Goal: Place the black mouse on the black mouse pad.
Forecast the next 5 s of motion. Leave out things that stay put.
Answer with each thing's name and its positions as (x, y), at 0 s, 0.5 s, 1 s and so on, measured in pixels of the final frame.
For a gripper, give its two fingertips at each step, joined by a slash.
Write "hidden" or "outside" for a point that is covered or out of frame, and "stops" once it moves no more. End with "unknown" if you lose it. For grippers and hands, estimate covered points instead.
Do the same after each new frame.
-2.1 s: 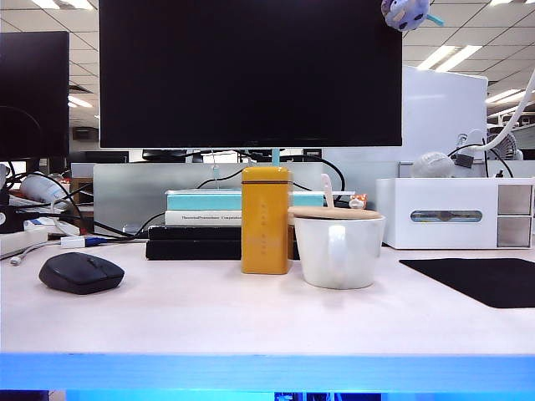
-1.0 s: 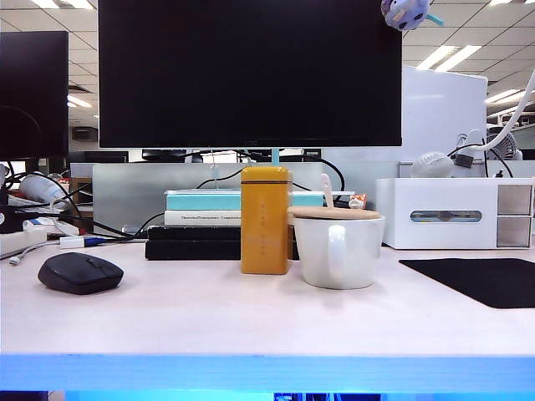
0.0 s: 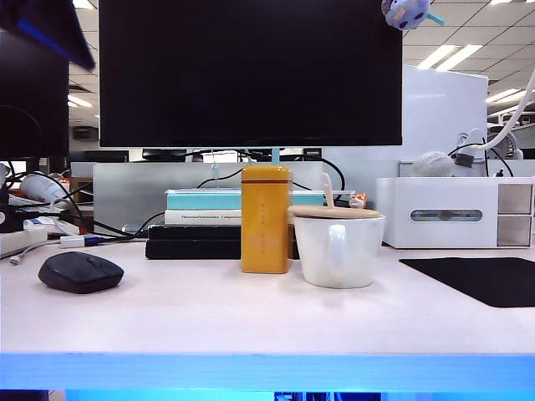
black computer mouse: (81, 273) (81, 273) (81, 273) (81, 273) (81, 273) (81, 273) (83, 272) (83, 272) (84, 272) (87, 271) (95, 269)
robot's left gripper: (89, 72)/(91, 71) (97, 123)/(97, 124) (103, 183)/(102, 184) (113, 181)/(89, 204) (101, 225)/(65, 250) (119, 221)/(65, 252) (110, 259)/(46, 289) (127, 253)/(68, 285) (121, 255)/(62, 287) (121, 257)/(62, 291) (114, 264)/(76, 286)

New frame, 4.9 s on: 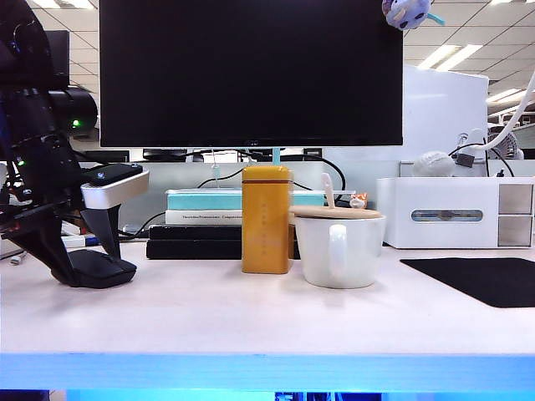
black computer mouse: (94, 269) (101, 265) (134, 188) (186, 102) (250, 61) (297, 24) (358, 25) (453, 84) (426, 178) (443, 203) (460, 193)
robot's left gripper: (113, 264)/(75, 287) (120, 261)/(90, 282) (149, 184)/(134, 200) (193, 94)/(195, 109) (253, 44)/(267, 61) (289, 21)/(312, 31) (349, 19)/(378, 20) (447, 86)/(484, 89) (413, 177)/(451, 185) (426, 207)/(472, 206) (456, 186)/(504, 194)

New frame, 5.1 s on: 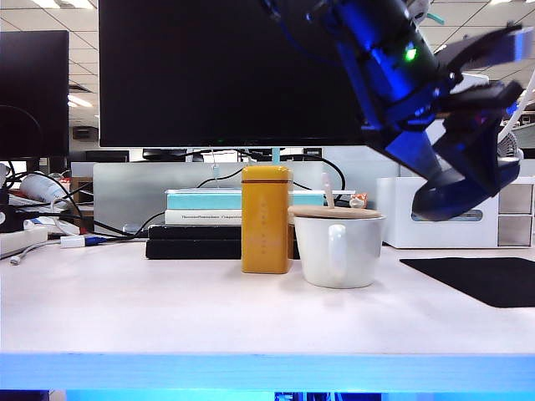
black computer mouse: (465, 190) (434, 234) (437, 232) (437, 240) (431, 291) (436, 297) stops
robot's left gripper: (452, 185)/(498, 193) (424, 227)/(463, 242) (424, 226)/(464, 242) (428, 223)/(468, 238) (420, 281)/(459, 304) (400, 270)/(455, 307) (363, 46)/(401, 39) outside outside outside outside
robot's right gripper: outside outside outside outside outside outside outside outside (427, 107)/(427, 108) (432, 207)/(430, 201) (419, 259)/(416, 240)

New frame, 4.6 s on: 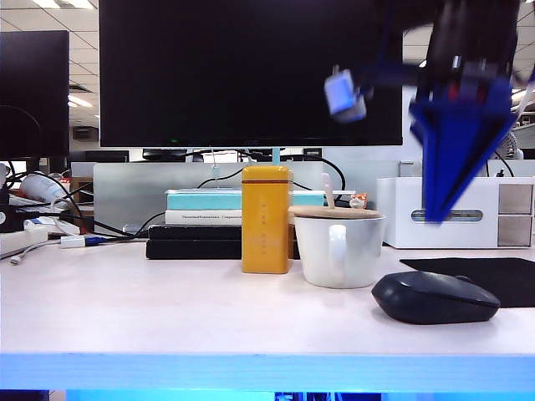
black computer mouse: (436, 297) (436, 297) (436, 297) (436, 297) (436, 297) (438, 294) (453, 228) (487, 195) (501, 220) (491, 248) (476, 259)
robot's right gripper: (429, 221)/(427, 210) (421, 265)/(417, 246) (430, 283)/(419, 260) (435, 314)/(421, 289) (437, 313)/(425, 287) (431, 307)/(426, 287) (419, 236)/(433, 222) (480, 193)/(507, 184) (495, 253)/(525, 243) (477, 245)/(510, 235) (468, 226)/(511, 214)

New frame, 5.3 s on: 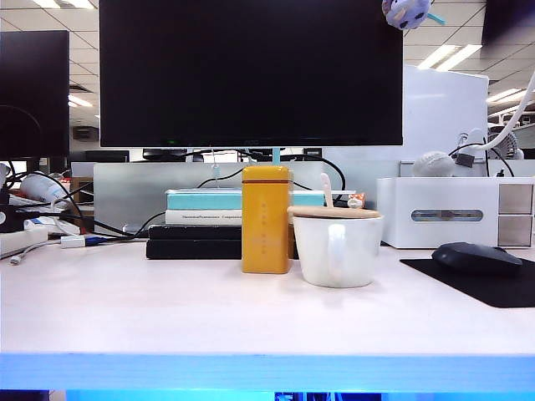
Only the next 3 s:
robot's left gripper: outside outside outside outside outside/(1, 178) outside outside
robot's right gripper: (487, 41)/(489, 41) outside outside outside outside outside outside

